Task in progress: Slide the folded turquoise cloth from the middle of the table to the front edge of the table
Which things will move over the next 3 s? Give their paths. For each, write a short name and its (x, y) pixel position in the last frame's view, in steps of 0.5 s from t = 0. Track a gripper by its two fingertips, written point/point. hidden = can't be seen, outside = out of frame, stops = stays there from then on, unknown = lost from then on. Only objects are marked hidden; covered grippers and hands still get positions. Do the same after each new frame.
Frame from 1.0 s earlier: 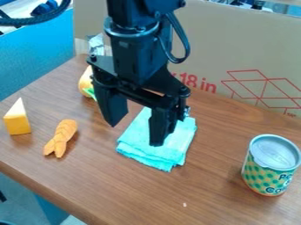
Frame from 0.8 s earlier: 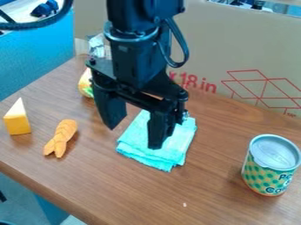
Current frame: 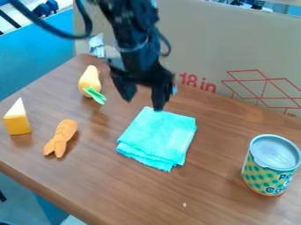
folded turquoise cloth: (158, 139) (158, 139) (158, 139) (157, 160) (162, 178) (168, 194) (175, 210)
black robot gripper: (129, 101)/(158, 110) (130, 122)/(158, 129) (130, 137)/(159, 144) (128, 154)/(159, 166) (123, 146)/(158, 157) (118, 131)/(156, 140) (112, 116)/(154, 124)

